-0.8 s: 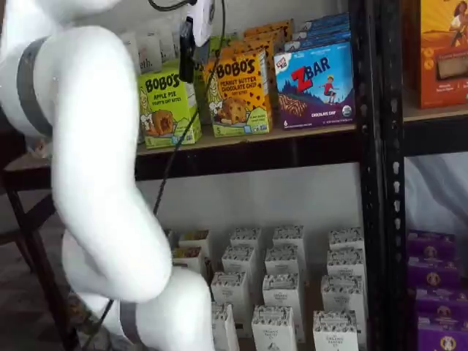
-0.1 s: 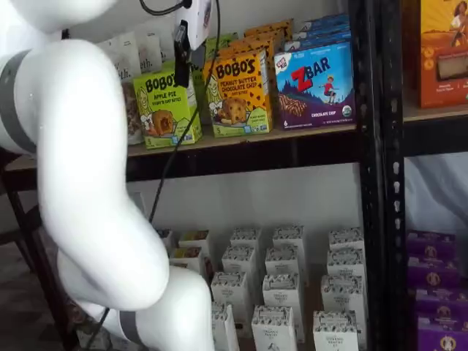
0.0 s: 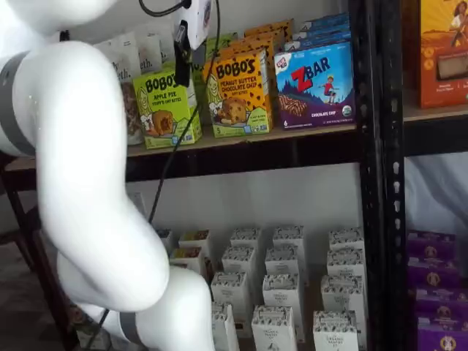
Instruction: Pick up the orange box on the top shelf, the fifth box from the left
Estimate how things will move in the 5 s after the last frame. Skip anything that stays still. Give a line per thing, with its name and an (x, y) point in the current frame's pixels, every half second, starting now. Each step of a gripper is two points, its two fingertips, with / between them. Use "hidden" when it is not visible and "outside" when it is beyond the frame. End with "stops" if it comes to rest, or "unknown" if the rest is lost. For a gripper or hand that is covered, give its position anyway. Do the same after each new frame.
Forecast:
gripper: (185, 82)/(200, 62) (201, 76)/(213, 49) (209, 70)/(220, 44) (221, 64)/(230, 39) (225, 60)/(234, 41) (232, 58)/(241, 41) (237, 61)/(246, 47) (236, 68)/(245, 55) (238, 67)/(246, 53) (238, 55)/(247, 41) (242, 59)/(251, 45)

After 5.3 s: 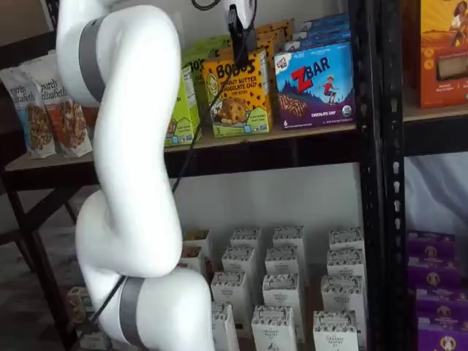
orange Bobo's peanut butter chocolate chip box: (238, 94) (238, 94) (238, 94) (238, 94) (238, 94) (238, 94) (237, 94) (236, 94) (230, 91) (219, 84) (208, 79)
gripper: (244, 64)/(252, 49) (245, 71)/(253, 57) (245, 77)/(253, 62) (247, 79)/(253, 67) (248, 79)/(253, 68) (248, 78)/(253, 68) (248, 77)/(251, 70) (249, 76)/(251, 72) (245, 75)/(247, 71) (233, 67)/(236, 64) (220, 59)/(223, 55)

